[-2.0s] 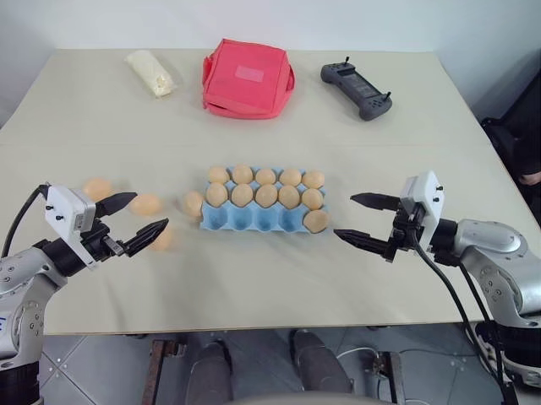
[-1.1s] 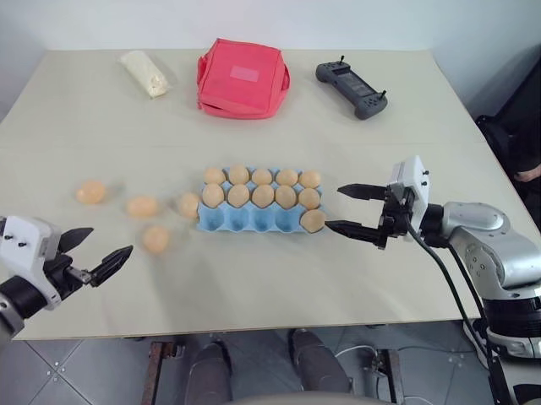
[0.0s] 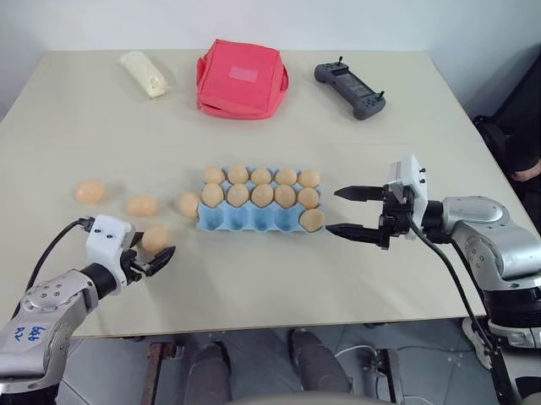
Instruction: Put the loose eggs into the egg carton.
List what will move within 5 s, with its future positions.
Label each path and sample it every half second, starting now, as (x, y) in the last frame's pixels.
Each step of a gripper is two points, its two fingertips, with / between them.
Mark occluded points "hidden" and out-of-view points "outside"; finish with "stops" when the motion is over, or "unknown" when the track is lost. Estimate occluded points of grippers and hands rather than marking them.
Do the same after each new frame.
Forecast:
brown egg: (155, 239) (166, 230) (227, 181) (289, 199) (291, 207) (293, 215) stops
brown egg: (142, 207) (144, 206) hidden (150, 202) hidden hidden hidden (152, 202) (150, 203) hidden hidden
brown egg: (90, 192) (93, 192) (101, 187) stops
left gripper: (145, 233)/(175, 247) (156, 226)/(181, 234) (221, 175)/(242, 191) (284, 193)/(301, 213) (261, 178)/(280, 203) (237, 163)/(259, 193) (170, 172)/(200, 195) (131, 208)/(166, 224) (170, 177)/(200, 199) (183, 175)/(210, 198) (188, 174)/(212, 197)
right gripper: (334, 193)/(325, 227) (337, 194)/(327, 228) (355, 204)/(343, 240) (368, 211)/(348, 245) (367, 206)/(348, 240) (365, 202)/(347, 236) (356, 199)/(341, 233) (347, 197)/(336, 233) (351, 201)/(338, 236) (358, 204)/(341, 238) (358, 204)/(341, 238)

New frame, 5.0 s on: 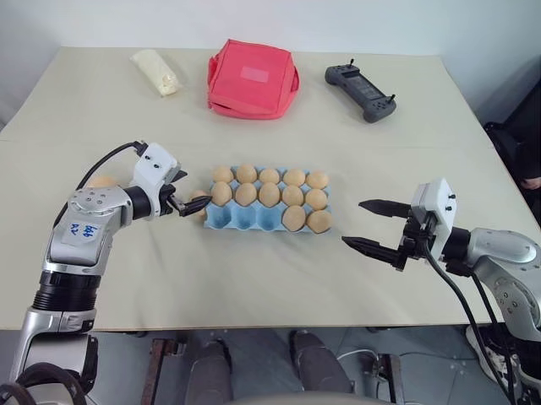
brown egg: (199, 203) (199, 203) (194, 202) (192, 202) (191, 201) (182, 177) (233, 191) (262, 205) (274, 219) stops
left gripper: (188, 174)/(212, 197) (181, 175)/(207, 198) (179, 185)/(205, 206) (185, 181)/(207, 203) (190, 189)/(205, 202) (181, 166)/(199, 178) (229, 177)/(246, 193) (262, 183)/(276, 206) (272, 184)/(286, 215) (191, 178)/(216, 204) (113, 212)/(147, 228)
right gripper: (358, 204)/(341, 238) (358, 204)/(341, 238) (358, 203)/(341, 237) (358, 204)/(341, 238) (358, 206)/(341, 240) (358, 204)/(341, 238) (359, 205)/(341, 237) (361, 205)/(342, 237) (365, 205)/(345, 237) (360, 200)/(341, 233) (348, 196)/(334, 230)

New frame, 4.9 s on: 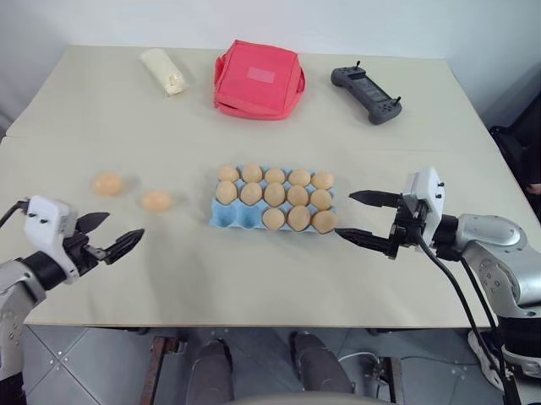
brown egg: (156, 201) (155, 203) (154, 205) (166, 186) (236, 202) (242, 210) stops
brown egg: (107, 184) (104, 186) (100, 187) (102, 186) (100, 188) (100, 188) (100, 188) (100, 188) (100, 188) (96, 187) (102, 186)
left gripper: (110, 213)/(145, 230) (127, 207)/(157, 220) (144, 200)/(170, 211) (162, 175)/(188, 186) (237, 191)/(256, 209) (248, 191)/(265, 220) (173, 176)/(201, 198) (76, 208)/(118, 216) (48, 203)/(93, 207) (68, 184)/(109, 187) (88, 184)/(117, 187)
right gripper: (348, 196)/(334, 230) (347, 196)/(332, 230) (345, 196)/(331, 230) (346, 197)/(331, 231) (357, 201)/(339, 235) (363, 202)/(343, 236) (354, 198)/(337, 231) (345, 194)/(331, 228) (343, 191)/(332, 227) (343, 192)/(331, 228) (349, 194)/(335, 229)

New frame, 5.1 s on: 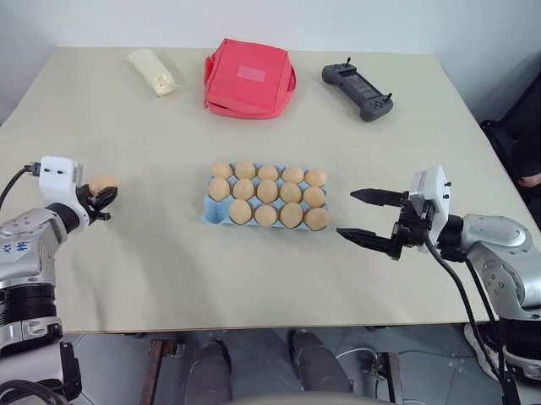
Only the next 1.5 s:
brown egg: (103, 186) (199, 194) (209, 205) (216, 211)
left gripper: (91, 185)/(118, 188) (188, 189)/(211, 202) (196, 176)/(219, 195) (189, 154)/(216, 179)

